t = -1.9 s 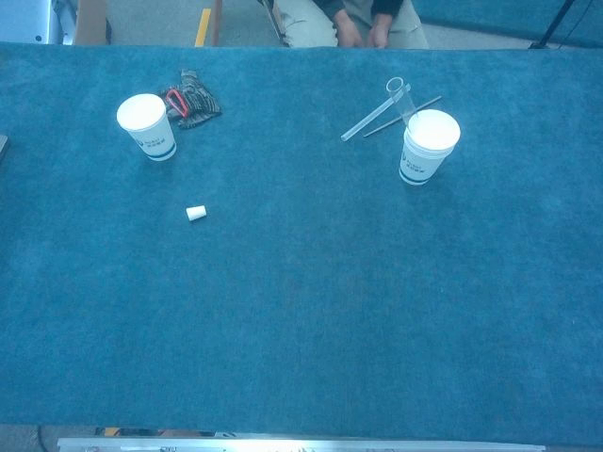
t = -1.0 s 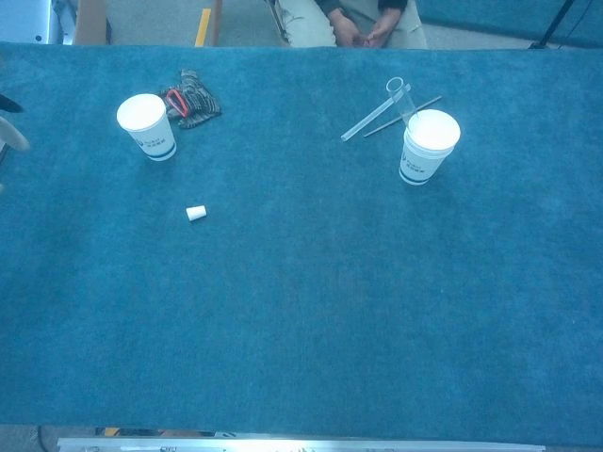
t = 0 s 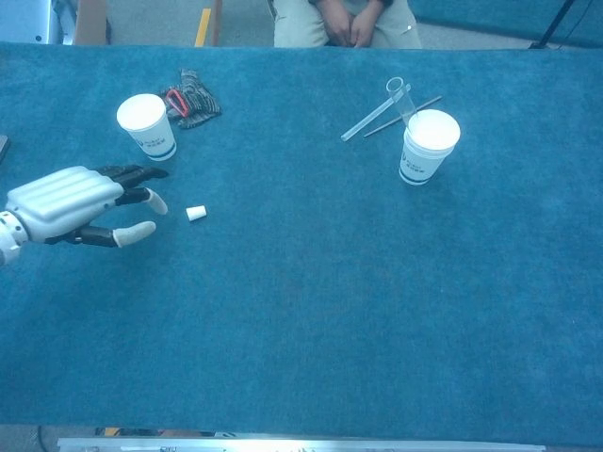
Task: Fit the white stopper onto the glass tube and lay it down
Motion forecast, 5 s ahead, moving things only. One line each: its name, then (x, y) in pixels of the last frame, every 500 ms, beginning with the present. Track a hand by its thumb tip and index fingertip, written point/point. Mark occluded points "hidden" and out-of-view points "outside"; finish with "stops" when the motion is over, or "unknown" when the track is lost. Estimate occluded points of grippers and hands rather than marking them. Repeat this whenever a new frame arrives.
white stopper: (196, 213) (196, 213) (197, 214) (205, 208) (217, 201) (222, 200) (222, 200) (222, 200) (222, 200) (221, 200) (216, 200)
left robot hand: (154, 226)/(165, 212) (174, 232)/(180, 218) (178, 232)/(185, 218) (187, 227)/(194, 213) (194, 221)/(201, 207) (193, 216)/(200, 200) (212, 212)/(222, 195) (241, 214)/(248, 195) (235, 209)/(239, 194) (228, 206)/(230, 193) (217, 204)/(218, 193)

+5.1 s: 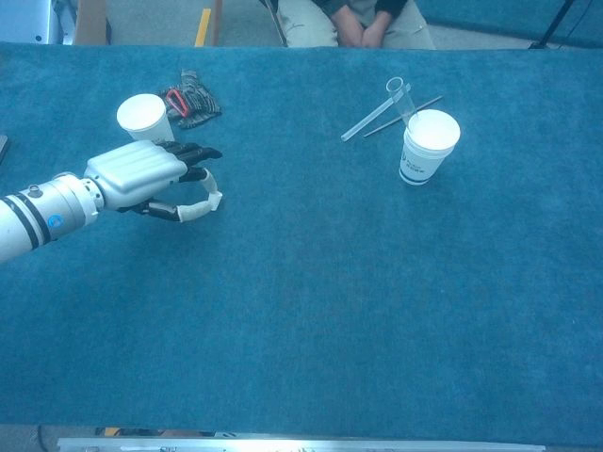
left robot hand: (214, 203)/(215, 193) (206, 209)/(209, 198) (204, 202)/(205, 189) (165, 180)/(177, 146) (127, 187)/(150, 139) (177, 214)/(201, 188) (191, 214)/(210, 193) (202, 214)/(217, 196) (206, 212)/(217, 197) stops

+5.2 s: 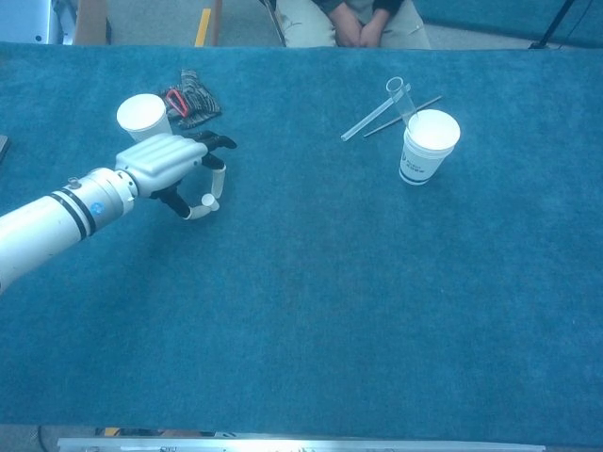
white stopper: (210, 202) (172, 162) (120, 130) (87, 120) (77, 122) (79, 125) (81, 128) (83, 130) (84, 131) (84, 125) (86, 98)
glass test tube: (408, 129) (408, 129) (408, 129) (408, 129) (408, 129) (408, 129) (408, 129) (406, 127) (403, 124) (405, 105) (405, 64)
left robot hand: (210, 207)/(215, 197) (172, 169)/(177, 155) (119, 137)/(125, 120) (86, 127)/(91, 110) (77, 130)/(81, 112) (78, 132)/(83, 115) (80, 135)/(85, 118) (82, 137)/(87, 120) (84, 138)/(89, 122) (84, 131)/(89, 114) (86, 105)/(91, 88)
right robot hand: outside outside outside (502, 116)/(491, 88) (441, 134)/(433, 108) (423, 133)/(416, 113) (414, 131)/(409, 116) (412, 128)/(407, 118) (408, 126)/(403, 117) (410, 112)/(404, 100) (408, 74)/(400, 59)

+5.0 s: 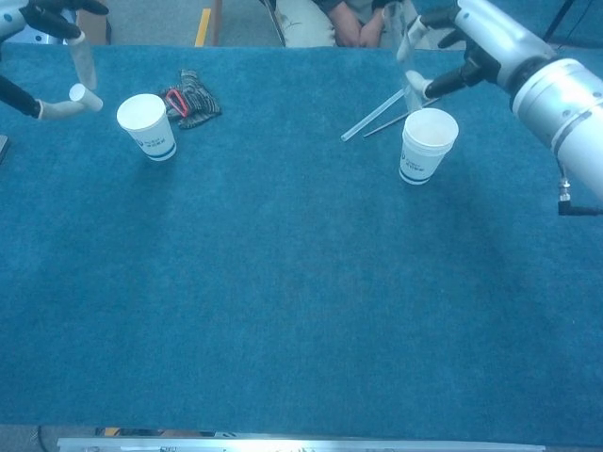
white stopper: (86, 98) (75, 66) (67, 24) (67, 9) (72, 15) (84, 27) (87, 39) (88, 43) (88, 45) stops
glass test tube: (405, 64) (350, 45) (282, 61) (223, 85) (175, 103) (147, 112) (146, 111) (146, 113) stops
left robot hand: (86, 105)/(91, 88) (75, 73)/(81, 55) (63, 25)/(70, 16) (63, 9)/(69, 0) (69, 19)/(75, 1) (83, 33)/(89, 15) (89, 44)/(96, 30) (90, 49)/(97, 35) (90, 52)/(98, 39) stops
right robot hand: (408, 74)/(400, 59) (352, 45)/(345, 30) (285, 65)/(277, 52) (226, 94)/(219, 83) (177, 112)/(171, 104) (152, 120)/(147, 111) (150, 120)/(145, 111) (150, 121)/(145, 113) stops

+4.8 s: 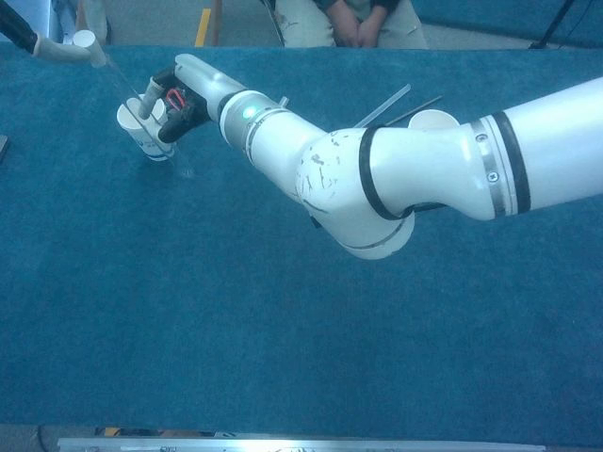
white stopper: (89, 48) (91, 50) (94, 54) (93, 55) (109, 62) (146, 81) (191, 124) (212, 205) (220, 237) (224, 245) (226, 243)
glass test tube: (143, 116) (143, 117) (143, 113) (144, 113) (165, 117) (208, 121) (257, 139) (272, 175) (276, 199) (280, 208) (282, 209)
left robot hand: (91, 54)/(101, 40) (93, 56)/(102, 40) (95, 59)/(104, 43) (94, 59)/(104, 45) (79, 57)/(113, 14) (37, 56)/(61, 0) (18, 59)/(43, 1) (10, 64)/(39, 6) (4, 70)/(33, 12) (4, 74)/(33, 16) (9, 76)/(40, 18)
right robot hand: (148, 125)/(143, 117) (147, 125)/(141, 116) (147, 122)/(142, 113) (148, 121)/(143, 111) (167, 122)/(161, 112) (211, 127)/(203, 117) (257, 144)/(249, 136) (268, 183)/(262, 178) (272, 207)/(266, 200) (276, 217)/(268, 206) (283, 212)/(268, 191)

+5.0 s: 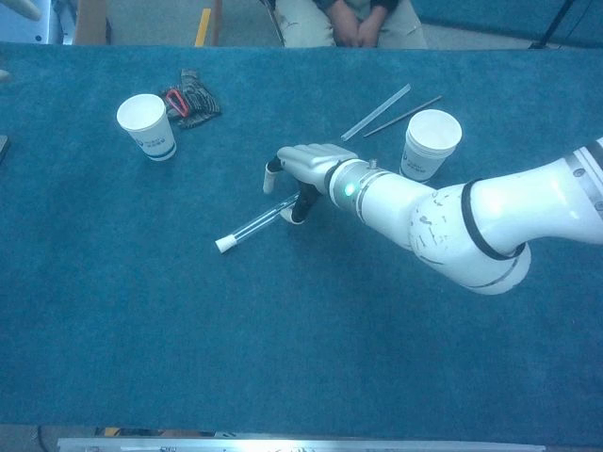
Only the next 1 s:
right robot hand: (283, 212)/(268, 191) (309, 153)/(290, 124) (468, 71)/(449, 29)

